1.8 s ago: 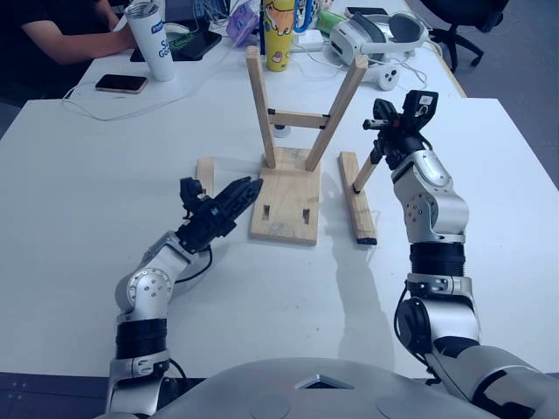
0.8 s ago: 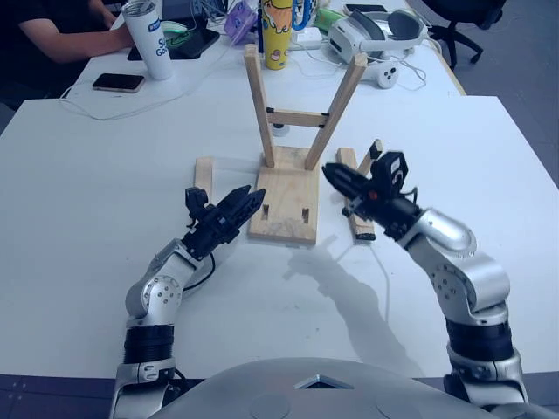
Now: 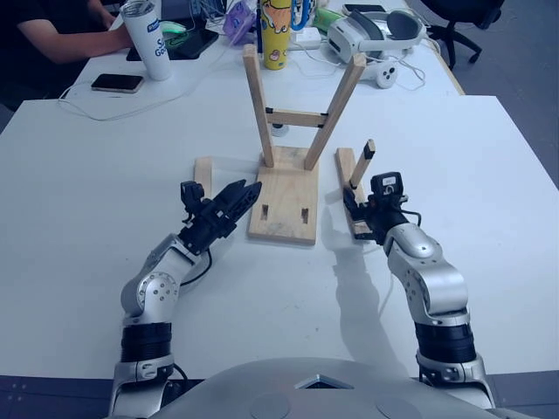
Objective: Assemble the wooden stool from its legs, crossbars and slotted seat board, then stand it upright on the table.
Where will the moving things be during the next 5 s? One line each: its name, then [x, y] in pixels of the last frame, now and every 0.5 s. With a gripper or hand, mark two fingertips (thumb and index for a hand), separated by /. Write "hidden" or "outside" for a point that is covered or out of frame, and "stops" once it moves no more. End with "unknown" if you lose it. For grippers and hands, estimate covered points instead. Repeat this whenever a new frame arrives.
wooden leg with attached crossbar: [356, 185] [357, 185] [384, 168] [448, 106] [392, 111] [330, 171] [319, 190] [316, 198] [301, 197] [237, 160] [202, 127]
left gripper: [245, 181]/[261, 182] [244, 182]/[260, 184] [243, 175]/[260, 177] [244, 149]/[259, 151] [258, 142]/[263, 143] [273, 156]/[276, 161] [277, 167]/[283, 164] [281, 178]/[287, 177] [272, 182]/[278, 182] [212, 149]/[218, 148] [180, 117]/[186, 116]
right gripper: [345, 189]/[370, 191] [347, 208]/[370, 206] [372, 192]/[390, 192] [419, 139]/[439, 144] [378, 156]/[389, 156] [336, 217]/[349, 210] [325, 234]/[337, 225] [324, 241]/[334, 230] [329, 238]/[330, 226] [320, 243]/[323, 222] [306, 244]/[312, 217]

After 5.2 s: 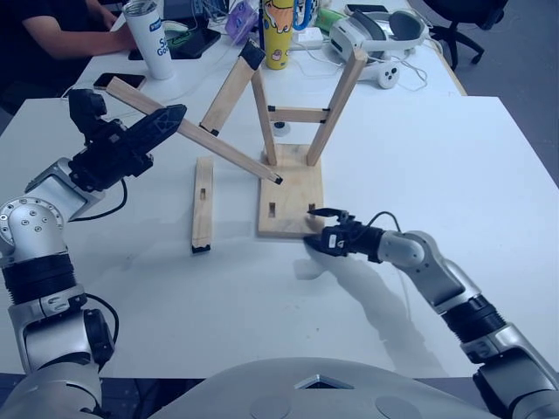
wooden leg with attached crossbar: [202, 118] [219, 116] [241, 128] [261, 154] [267, 161] [275, 167] [286, 172] [289, 175] [288, 178] [285, 177] [282, 175]
left gripper: [181, 109]/[186, 107] [199, 103]/[207, 107] [226, 111]/[234, 123] [251, 135]/[258, 153] [258, 144]/[263, 164] [269, 150]/[274, 171] [282, 155]/[286, 177] [255, 158]/[260, 178] [200, 161]/[209, 179] [209, 92]/[222, 107] [234, 4]/[252, 17]
right gripper: [304, 238]/[308, 212] [308, 207]/[317, 192] [311, 189]/[321, 183] [312, 190]/[317, 189] [310, 191]/[315, 189] [304, 193]/[310, 192] [301, 196]/[307, 194] stops
human hand on the right: [108, 27]/[118, 20] [110, 25]/[119, 18] [110, 25]/[118, 19] [107, 28]/[114, 21] [105, 29]/[113, 23] [109, 29]/[117, 22] [115, 32]/[125, 25] [117, 34]/[127, 27] [116, 35]/[125, 26] [114, 32]/[123, 23] [112, 28]/[121, 20]

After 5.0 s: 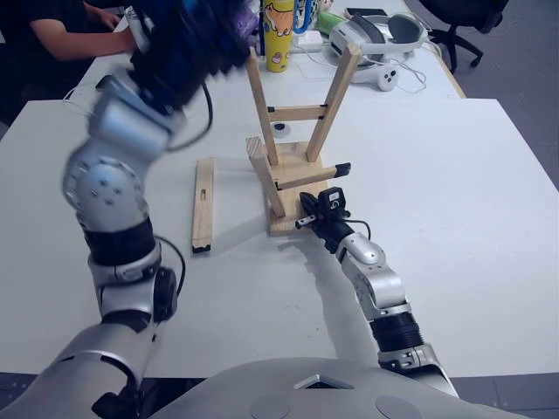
wooden seat board with two legs and crossbar: [300, 153] [300, 153] [304, 153] [310, 151] [310, 151] [302, 150] [298, 148] [300, 144] [298, 144] [293, 146] [290, 147]
wooden leg with attached crossbar: [282, 175] [284, 177] [289, 178] [296, 178] [297, 178] [283, 175] [279, 171] [287, 168] [283, 167] [268, 166] [258, 165]
slotted wooden leg: [203, 205] [203, 205] [203, 205] [203, 205] [203, 205] [203, 205] [203, 205] [202, 205] [179, 174] [124, 97] [127, 74]
purple pouch: [245, 24] [243, 26] [244, 25] [247, 21] hidden hidden [116, 12] [126, 21] [128, 23] hidden hidden
left gripper: [234, 4]/[252, 17] [250, 13]/[264, 17] [225, 35]/[235, 34] [144, 87]/[162, 84] [127, 148]/[154, 143] [158, 169]/[184, 166] [178, 191]/[207, 188] [182, 207]/[215, 206] [165, 185]/[196, 184] [118, 121]/[144, 118] [120, 102]/[140, 102]
right gripper: [300, 194]/[305, 192] [298, 199]/[303, 197] [307, 197]/[313, 196] [329, 197]/[334, 195] [346, 216]/[357, 207] [327, 226]/[341, 213] [320, 229]/[337, 213] [326, 222]/[347, 206] [324, 223]/[346, 207] [314, 230]/[334, 211] [320, 227]/[333, 208]
human hand on the left: [139, 26]/[149, 34] [186, 30]/[196, 24] [222, 35]/[232, 21] [231, 39]/[244, 25] outside outside [114, 17]/[122, 8] [116, 14]/[127, 7] [122, 16]/[133, 13] [127, 14]/[137, 18] [128, 11]/[138, 21]

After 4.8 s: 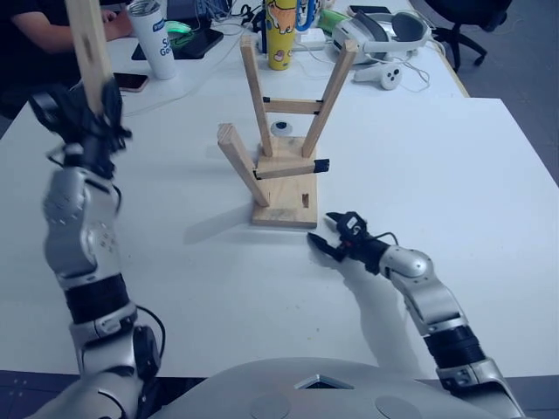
slotted wooden leg: [92, 51] [179, 110] [266, 169] [335, 220] [334, 223] [348, 233] [385, 190] [377, 164] [361, 155] [350, 159] [333, 162]
left gripper: [90, 82]/[112, 79] [164, 131]/[182, 136] [238, 181]/[253, 193] [297, 223]/[308, 243] [296, 228]/[306, 248] [295, 218]/[305, 240] [284, 216]/[295, 245] [280, 213]/[296, 241] [279, 210]/[298, 237] stops
right gripper: [308, 234]/[327, 214] [337, 217]/[342, 199] [366, 201]/[357, 185] [383, 190]/[364, 177] [370, 199]/[359, 189] [375, 213]/[369, 202] [410, 172]/[406, 160] [396, 148]/[396, 134] [376, 142]/[378, 126] [360, 150]/[360, 131] [333, 159]/[334, 135]
human hand on the left: [129, 12]/[139, 22] [126, 10]/[137, 21] [123, 8]/[135, 20] [121, 6]/[133, 19] [121, 6]/[133, 19] [121, 6]/[133, 19] [120, 6]/[132, 19] [119, 6]/[131, 19] [119, 6]/[131, 19] [118, 7]/[130, 20] [115, 10]/[128, 23]
human hand on the right: [107, 22]/[117, 16] [105, 22]/[115, 17] [102, 23]/[112, 18] [100, 24]/[110, 19] [100, 24]/[110, 19] [100, 24]/[110, 19] [99, 24]/[109, 19] [98, 24]/[109, 19] [98, 24]/[108, 19] stops

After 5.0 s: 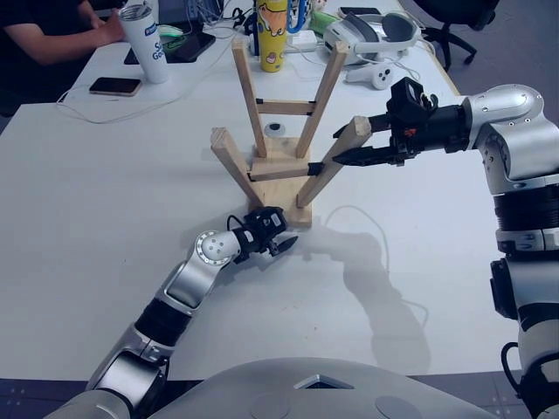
wooden seat board with two legs and crossbar: [285, 148] [278, 141] [278, 142] [276, 142] [273, 142] [274, 141] [275, 141] [273, 142] [278, 142] [286, 140] [291, 140]
wooden leg with attached crossbar: [252, 168] [240, 156] [239, 155] [236, 155] [233, 155] [234, 154] [236, 154] [235, 155] [241, 155] [251, 153] [258, 153]
slotted wooden leg: [333, 162] [319, 156] [318, 156] [314, 156] [309, 156] [311, 156] [313, 155] [310, 156] [317, 156] [330, 154] [338, 152]
left gripper: [279, 209]/[298, 237] [275, 208]/[295, 234] [286, 152]/[298, 160] [253, 79]/[279, 91] [154, 14]/[217, 48] [104, 77]/[159, 95] [164, 102]/[196, 122] [163, 105]/[196, 124] [177, 115]/[209, 136] [200, 132]/[231, 153] [206, 146]/[238, 166]
right gripper: [333, 159]/[334, 135] [315, 150]/[318, 127] [314, 150]/[317, 127] [310, 150]/[314, 127] [304, 150]/[308, 127] [307, 150]/[311, 127] [309, 149]/[311, 127] [305, 151]/[309, 128] [305, 154]/[310, 131] [306, 158]/[315, 135] [318, 166]/[331, 148]

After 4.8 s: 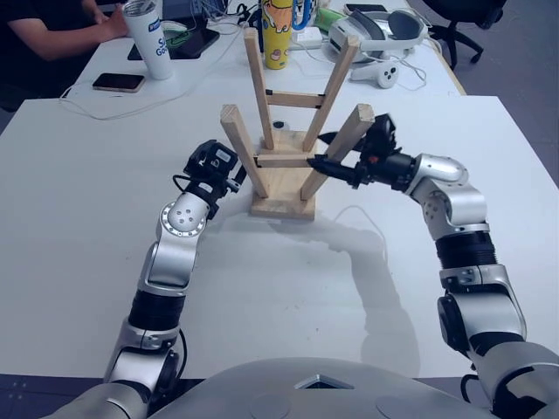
wooden seat board with two legs and crossbar: [291, 140] [291, 140] [292, 140] [292, 140] [292, 140] [290, 137] [284, 138] [278, 140] [273, 143] [269, 144] [279, 143]
wooden leg with attached crossbar: [258, 153] [259, 153] [260, 154] [260, 154] [260, 154] [263, 152] [259, 154] [251, 156] [238, 156] [230, 156] [234, 148]
slotted wooden leg: [337, 153] [338, 152] [340, 151] [340, 151] [340, 151] [340, 146] [336, 145] [328, 149] [315, 156] [306, 159] [307, 160]
left gripper: [213, 141]/[245, 164] [196, 153]/[227, 168] [180, 165]/[210, 171] [171, 131]/[189, 131] [202, 121]/[208, 120] [178, 119]/[182, 118] [189, 141]/[193, 141] [237, 198]/[240, 200] [260, 214]/[264, 216] [261, 205]/[264, 206] [255, 199]/[259, 201]
right gripper: [307, 161]/[318, 137] [334, 175]/[350, 163] [361, 190]/[382, 189] [406, 150]/[422, 151] [404, 114]/[410, 114] [397, 134]/[402, 134] [352, 175]/[357, 174] [314, 205]/[318, 203] [301, 215]/[304, 212] outside [275, 64]/[279, 60]

